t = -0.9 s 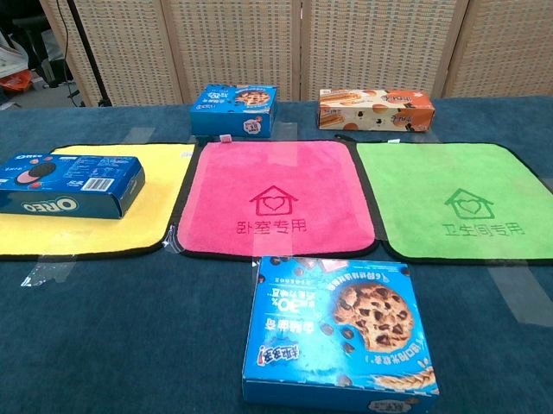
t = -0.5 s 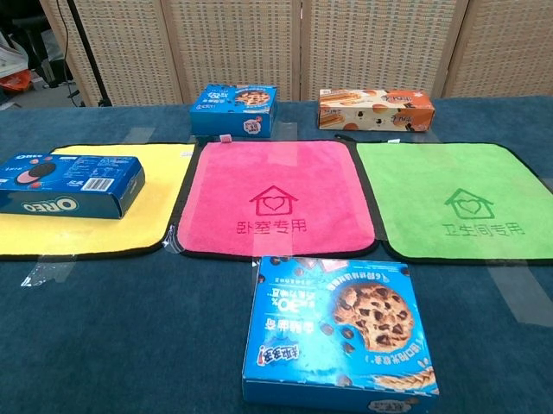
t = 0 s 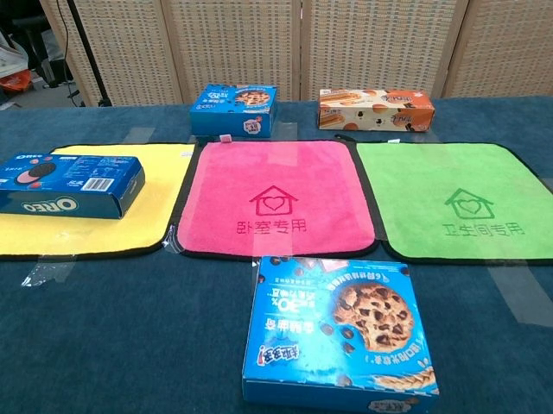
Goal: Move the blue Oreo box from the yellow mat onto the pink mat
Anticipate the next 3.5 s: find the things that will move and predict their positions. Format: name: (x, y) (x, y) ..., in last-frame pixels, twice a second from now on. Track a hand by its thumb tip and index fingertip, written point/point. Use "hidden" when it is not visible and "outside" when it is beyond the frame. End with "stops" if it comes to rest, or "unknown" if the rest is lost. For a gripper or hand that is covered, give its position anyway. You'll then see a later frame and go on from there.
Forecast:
blue Oreo box: (63, 185) (64, 185) (67, 185) (114, 184) (199, 186) (258, 191) (282, 193) (282, 193)
five-fingered robot hand: outside outside (6, 144)/(12, 160) (51, 141)/(57, 157) (138, 139)/(141, 155) (174, 116)/(174, 131) (172, 92)/(171, 107) outside

